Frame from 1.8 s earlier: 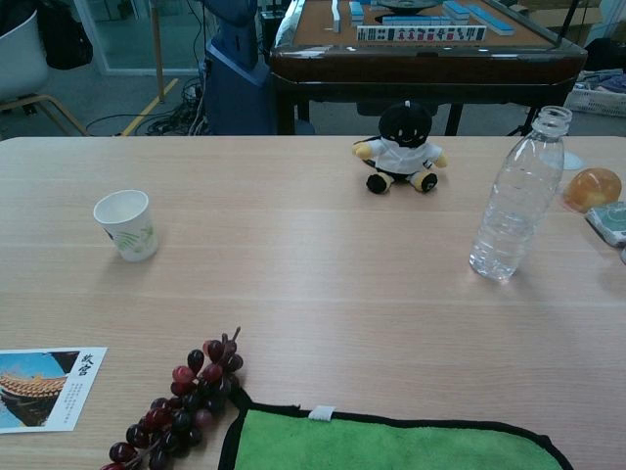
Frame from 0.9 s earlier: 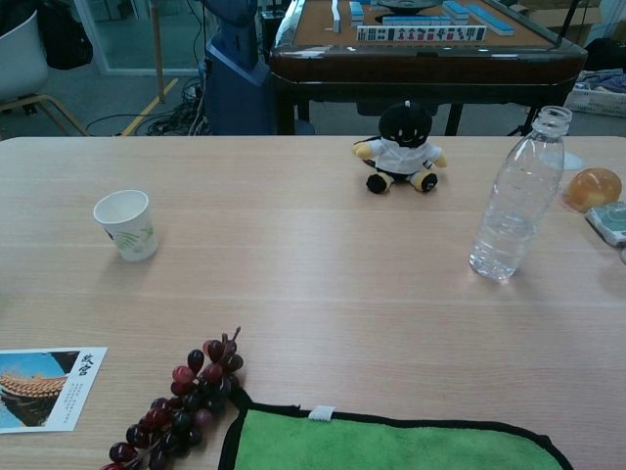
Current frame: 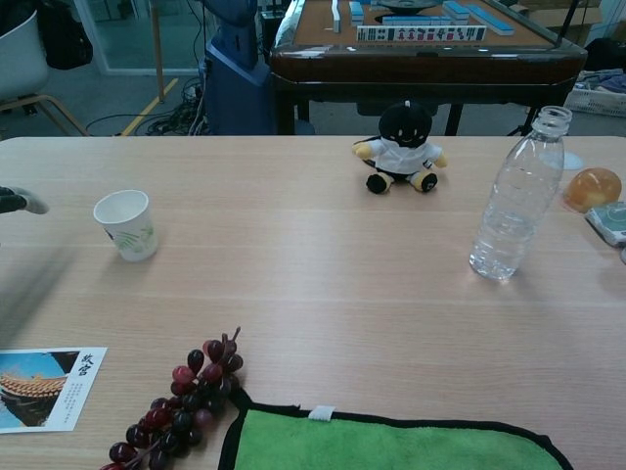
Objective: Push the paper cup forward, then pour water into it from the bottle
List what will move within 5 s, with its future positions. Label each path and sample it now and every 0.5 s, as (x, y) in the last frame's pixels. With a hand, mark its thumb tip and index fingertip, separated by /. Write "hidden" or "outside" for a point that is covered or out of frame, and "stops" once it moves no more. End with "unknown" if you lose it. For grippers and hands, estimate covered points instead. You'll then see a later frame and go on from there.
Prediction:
white floral paper cup: (127, 225) (127, 225) (127, 225) (142, 224) (170, 222) (195, 220) (217, 220) (247, 223) (273, 228) (298, 234) (321, 237)
left robot hand: (0, 245)/(46, 210) (24, 246)/(68, 214) (48, 248)/(90, 217) (77, 254)/(118, 223) (111, 256)/(148, 226) (140, 255)/(176, 226) (165, 255)/(201, 226) (195, 260)/(230, 231) (219, 268)/(254, 238) (243, 282)/(277, 252) (264, 290)/(298, 261)

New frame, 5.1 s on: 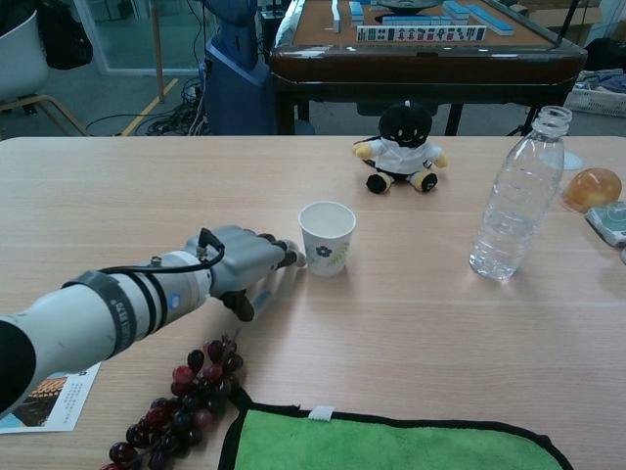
clear plastic water bottle: (518, 197) (518, 197) (518, 197) (518, 197) (518, 197) (518, 197) (518, 197) (518, 197) (516, 197) (510, 199) (506, 199)
left robot hand: (269, 292)/(303, 262) (244, 276)/(282, 246) (157, 250)/(194, 216) (39, 240)/(56, 201) outside outside outside outside outside outside outside
right robot hand: outside outside outside outside outside (624, 217)/(616, 143) (587, 219)/(582, 144) (542, 229)/(540, 154) (515, 242)/(509, 173) (495, 248)/(486, 185) (485, 243)/(477, 190)

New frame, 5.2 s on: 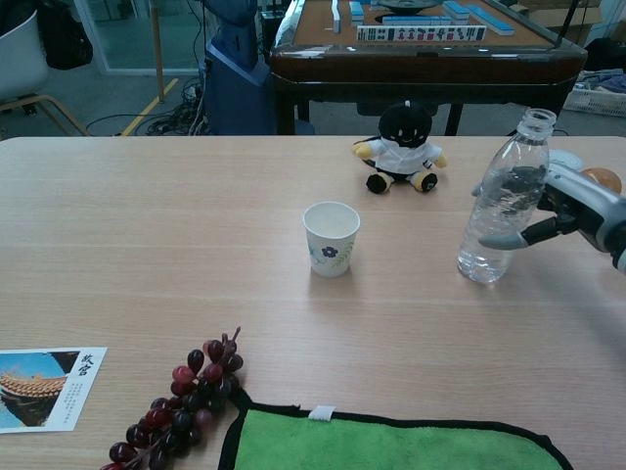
clear plastic water bottle: (505, 199) (505, 190) (480, 161) (444, 156) (414, 164) (395, 171) (389, 169) (392, 168) (400, 170) stops
right robot hand: (481, 241)/(474, 192) (474, 228)/(479, 177) (457, 204)/(460, 150) (434, 197)/(426, 145) (417, 200)/(399, 150) (407, 204)/(380, 153) (408, 198)/(373, 150) (417, 193)/(377, 149) (428, 192)/(385, 151) (434, 191)/(387, 153) (437, 188)/(387, 153)

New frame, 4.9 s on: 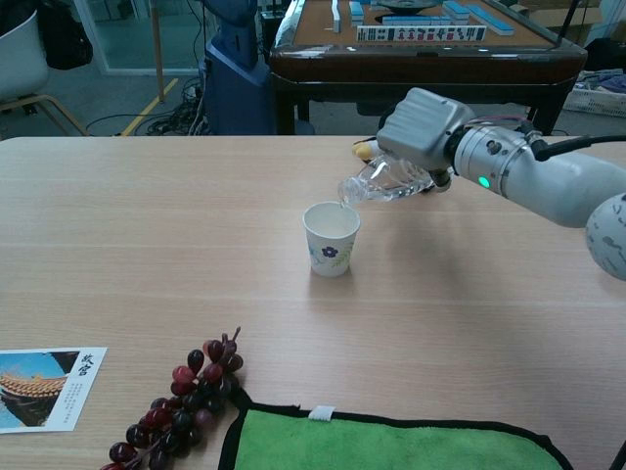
clear plastic water bottle: (402, 173) (401, 173) (403, 169) (408, 166) (411, 168) (419, 176) (429, 176) (442, 176) (458, 180) (477, 186) (475, 195)
right robot hand: (437, 189)/(387, 153) (438, 186)/(387, 152) (442, 180)/(389, 148) (448, 176)/(393, 145) (451, 178)/(395, 147) (455, 197)/(407, 156) (439, 210)/(415, 159) (432, 219)/(427, 166) (435, 225)/(438, 171) (444, 225)/(450, 176) (442, 233)/(448, 184)

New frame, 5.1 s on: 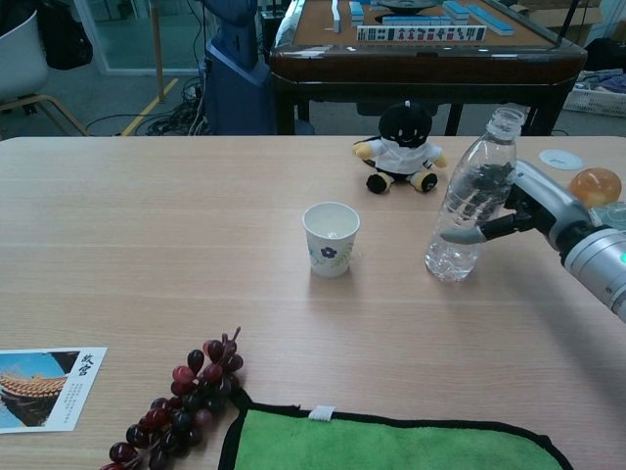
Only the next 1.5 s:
right robot hand: (441, 234)/(447, 185) (449, 247)/(444, 184) (481, 246)/(469, 167) (568, 231)/(553, 147)

